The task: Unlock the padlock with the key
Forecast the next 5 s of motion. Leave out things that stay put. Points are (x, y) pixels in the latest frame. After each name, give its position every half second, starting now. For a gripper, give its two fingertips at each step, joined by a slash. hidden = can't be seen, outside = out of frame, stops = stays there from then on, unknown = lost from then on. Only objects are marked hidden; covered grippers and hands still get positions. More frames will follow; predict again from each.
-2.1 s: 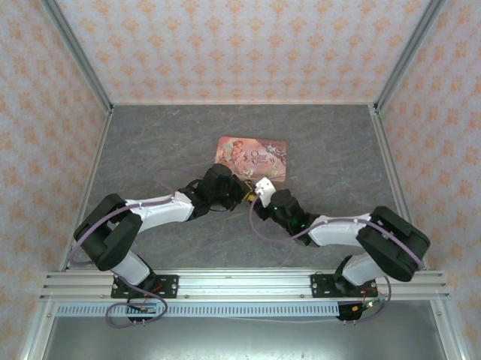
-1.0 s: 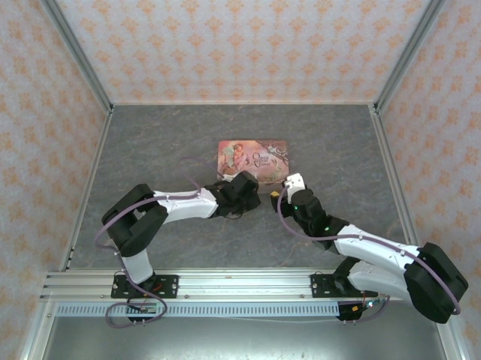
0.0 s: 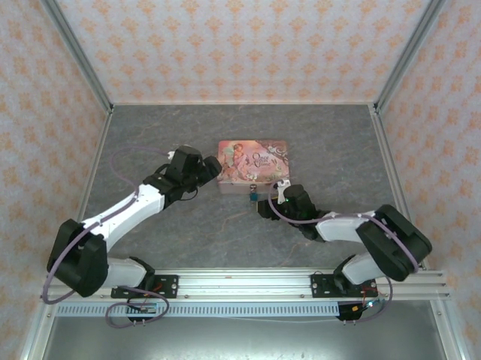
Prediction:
small blue padlock: (254, 196) (253, 196) (253, 195) (255, 196) (260, 195) (266, 192) stops
small metal key: (254, 202) hidden hidden hidden hidden hidden hidden hidden hidden hidden (265, 200)
robot's left gripper: (199, 177)/(216, 166) (205, 181)/(222, 170) (206, 181)/(223, 170) (205, 181)/(222, 170) (206, 191)/(223, 181) (201, 207)/(218, 196) (202, 194)/(220, 183) (226, 161)/(244, 151) (234, 162)/(253, 153) stops
robot's right gripper: (259, 203)/(270, 200) (254, 198)/(263, 197) (251, 195)/(255, 195) (254, 195)/(255, 195) (262, 195)/(262, 195) (268, 193)/(268, 193) stops

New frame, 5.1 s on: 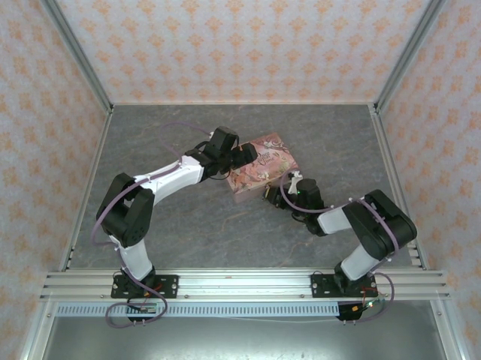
small blue padlock: (267, 193) (266, 193) (265, 193) (264, 193) (264, 192) (264, 192) (264, 191) (266, 188) (268, 186) (270, 182) (270, 180)
small metal key: (265, 200) (264, 200) (264, 200) (263, 200) (262, 199) (262, 199) hidden hidden (267, 192) stops
robot's left gripper: (234, 163)/(253, 154) (234, 162)/(252, 154) (232, 161)/(251, 152) (232, 161)/(250, 152) (231, 161)/(250, 152) (232, 161)/(250, 152) (232, 161)/(250, 152) (231, 161)/(249, 152) (231, 164)/(248, 155) (234, 168)/(251, 160) (234, 172)/(251, 164)
robot's right gripper: (267, 191)/(272, 192) (269, 188)/(274, 189) (266, 187)/(268, 188) (267, 190)/(270, 191) (265, 195)/(269, 195) (264, 194)/(267, 195) (263, 193)/(266, 193) (266, 193)/(266, 193) (269, 189)/(269, 189) (272, 185)/(272, 185) (272, 181)/(272, 181)

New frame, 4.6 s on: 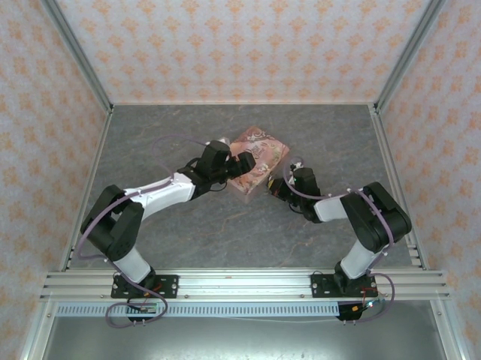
pink storybook tin box: (250, 164) (249, 163) (248, 162) (247, 162) (246, 160) (245, 160) (245, 160) (242, 161) (232, 165) (223, 168) (223, 168)
small blue padlock: (271, 182) (270, 179) (271, 178) (270, 175) (270, 171) (270, 170) (274, 166) (287, 154) (288, 163) (283, 195) (280, 214)
small metal key: (268, 190) (268, 188) (268, 187) (268, 183) (268, 180) (268, 178) (268, 178) hidden hidden (283, 204) (280, 222)
robot's left gripper: (234, 169)/(251, 161) (234, 172)/(251, 164) (234, 172)/(250, 163) (234, 171)/(250, 163) (234, 171)/(250, 163) (234, 171)/(250, 163) (234, 171)/(250, 163) (232, 172)/(249, 163) (213, 172)/(230, 161) (201, 171)/(223, 162) (193, 169)/(216, 160)
robot's right gripper: (272, 184)/(272, 184) (272, 181)/(272, 181) (272, 179)/(272, 179) (272, 177)/(272, 177) (272, 174)/(272, 174) (273, 172)/(273, 172) (273, 171)/(273, 171) (287, 156)/(287, 156) (291, 160)/(291, 160) (282, 208)/(282, 208) (281, 215)/(284, 216)

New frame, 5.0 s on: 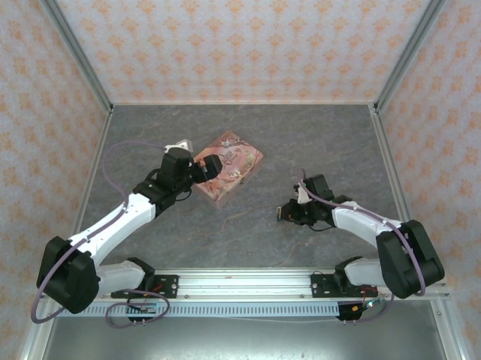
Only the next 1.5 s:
robot's left gripper: (194, 169)/(217, 161) (172, 166)/(198, 158) (129, 172)/(158, 161) (126, 181)/(154, 172)
robot's right gripper: (281, 216)/(283, 216) (298, 186)/(312, 189) (324, 165)/(351, 173) (324, 170)/(349, 177)

